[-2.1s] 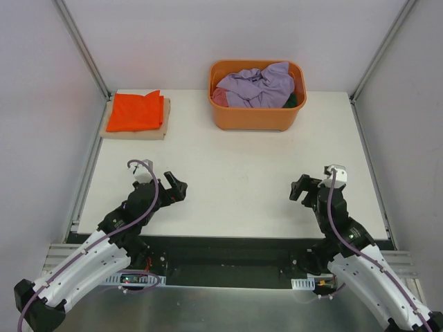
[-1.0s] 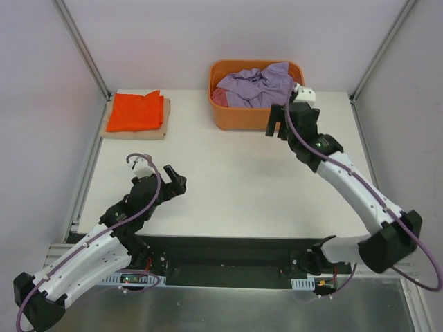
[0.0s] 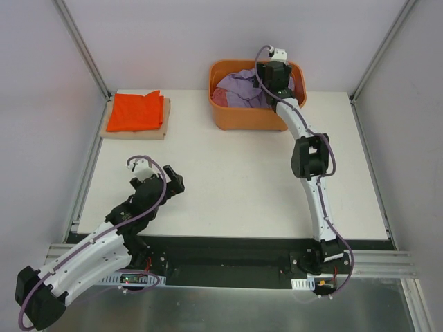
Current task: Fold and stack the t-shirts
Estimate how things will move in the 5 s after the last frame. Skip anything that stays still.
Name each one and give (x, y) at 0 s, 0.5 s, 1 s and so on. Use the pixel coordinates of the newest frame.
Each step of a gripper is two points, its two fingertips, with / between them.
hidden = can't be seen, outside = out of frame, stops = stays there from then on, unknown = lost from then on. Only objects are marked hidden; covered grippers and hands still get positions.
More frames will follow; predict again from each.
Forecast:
purple t-shirt: (258, 87) (257, 88) (251, 80) (222, 89) (228, 174) (246, 181) (253, 183) (253, 183) (253, 187) (254, 186) (256, 184)
robot's left gripper: (158, 183)/(180, 176) (158, 186)/(181, 179) (160, 182)/(182, 175) (164, 184)/(184, 178) (155, 198)/(175, 188) (154, 207)/(175, 196) (154, 205)/(173, 194) (153, 208)/(174, 197) (185, 210)/(203, 205) (211, 200)/(232, 199) (197, 165)/(218, 160)
robot's right gripper: (260, 78)/(279, 80) (268, 77)/(268, 77) (266, 28)/(266, 28) (235, 8)/(235, 8) (262, 128)/(282, 126) (236, 183)/(257, 173) (210, 222)/(217, 207) (213, 210)/(214, 209) (272, 171)/(272, 171) (312, 186)/(312, 186) (328, 193)/(328, 193)

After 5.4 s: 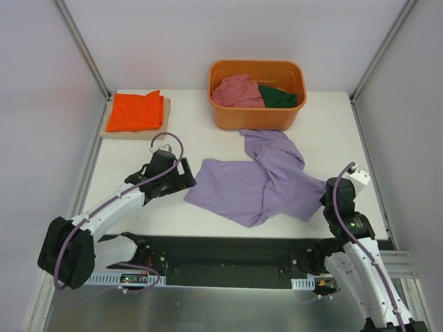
purple t-shirt: (258, 183) (258, 183) (258, 182) (251, 164) (234, 167) (232, 197) (229, 192) (235, 192) (232, 194) (229, 196) (226, 197)
robot's left gripper: (174, 188)/(195, 182) (182, 198)/(194, 193) (193, 196)/(194, 196) (168, 139)/(169, 139) (81, 103)/(82, 103) (62, 80)/(63, 80) (166, 110)/(166, 110) (175, 125)/(176, 125) (170, 130)/(170, 130) (167, 129)/(168, 128) (165, 131)/(165, 131)
robot's right gripper: (332, 193)/(332, 193) (330, 195)/(330, 195) (329, 195)/(329, 195) (344, 160)/(344, 160) (440, 136)/(440, 136) (439, 108)/(439, 108) (320, 116)/(320, 116) (308, 128)/(308, 128) (308, 149)/(308, 149) (299, 173)/(299, 173) (288, 197)/(288, 197)

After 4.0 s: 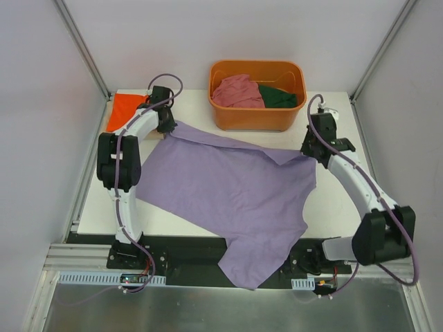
purple t-shirt: (233, 194) (229, 196) (226, 197) (223, 198) (223, 198) (224, 198) (226, 198) (227, 198) (229, 197) (234, 193) (244, 185)
robot's left gripper: (170, 130)/(171, 130) (167, 128)/(168, 128) (165, 131)/(165, 131) (163, 132)/(164, 132) (145, 139)/(166, 130) (170, 138)/(188, 130) (170, 143)/(189, 135) (169, 143)/(188, 135) (172, 146)/(193, 140) (169, 169)/(189, 159) (169, 181)/(189, 170)
robot's right gripper: (308, 149)/(308, 149) (299, 172)/(299, 172) (288, 197)/(288, 197) (278, 213)/(283, 215) (272, 197)/(296, 201) (278, 177)/(300, 183) (291, 178)/(311, 188) (302, 175)/(322, 187) (277, 198)/(298, 205) (284, 182)/(304, 191) (290, 161)/(310, 169)

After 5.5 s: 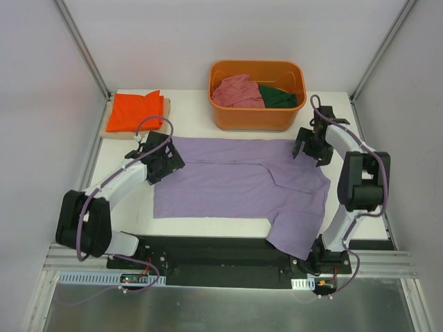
purple t-shirt: (246, 183) (246, 183) (246, 183) (246, 183) (247, 183) (247, 183) (247, 182) (247, 182) (246, 179) (244, 175) (242, 169)
robot's left gripper: (160, 178)/(181, 166) (146, 215)/(163, 201) (150, 219)/(157, 213) (158, 214)/(158, 213) (158, 203)/(159, 203) (158, 201)/(159, 200) (158, 200)/(159, 200) (158, 199)/(158, 199) (158, 197)/(159, 196) (159, 190)/(160, 189) (159, 179)/(159, 178)
robot's right gripper: (295, 157)/(316, 164) (285, 198)/(309, 201) (285, 203)/(309, 206) (287, 205)/(311, 209) (278, 226)/(303, 224) (272, 249)/(293, 246) (277, 243)/(290, 242) (290, 239)/(290, 239) (292, 209)/(292, 209) (296, 186)/(296, 186) (297, 166)/(297, 166)

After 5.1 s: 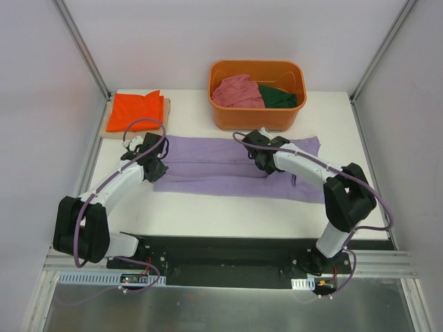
purple t-shirt: (241, 167) (239, 165) (239, 165) (239, 165) (239, 165) (239, 165) (239, 165) (236, 170) (232, 178) (236, 179) (240, 177)
robot's left gripper: (159, 175)/(159, 175) (157, 168)/(158, 168) (145, 172)/(164, 157) (168, 174)/(189, 164) (165, 183)/(186, 173) (163, 183)/(184, 173) (163, 184)/(184, 174) (160, 194)/(181, 183) (156, 214)/(176, 201) (150, 204)/(171, 191) (160, 179)/(182, 168)
robot's right gripper: (296, 160)/(296, 160) (292, 146)/(293, 146) (287, 153)/(306, 140) (287, 173)/(299, 169) (289, 169)/(292, 168) (296, 154)/(297, 154) (297, 147)/(317, 142) (295, 157)/(319, 159) (264, 164)/(283, 166) (262, 150)/(282, 152) (277, 158)/(299, 161)

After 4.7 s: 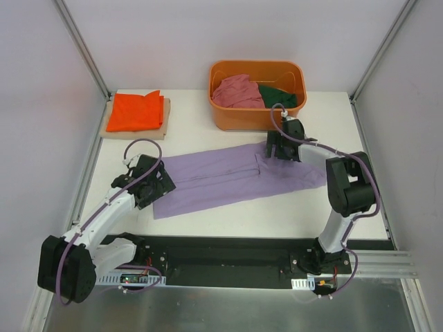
purple t-shirt: (239, 178) (240, 177) (242, 175) (253, 179) (262, 181) (269, 184) (269, 183) (267, 184) (273, 181) (286, 175) (290, 173)
robot's left gripper: (150, 201)/(171, 188) (168, 169)/(190, 160) (182, 180)/(204, 175) (213, 207)/(236, 206) (194, 193)/(217, 189) (172, 209)/(194, 201) (173, 205)/(196, 199) (204, 198)/(226, 196) (216, 199)/(237, 198) (243, 197)/(264, 198) (241, 192)/(263, 194)
robot's right gripper: (268, 154)/(288, 156) (277, 163)/(298, 169) (280, 167)/(298, 177) (310, 155)/(326, 169) (278, 159)/(301, 164) (242, 207)/(264, 206) (247, 199)/(269, 198) (282, 173)/(303, 181) (297, 163)/(315, 174) (317, 145)/(333, 159) (319, 145)/(337, 157)

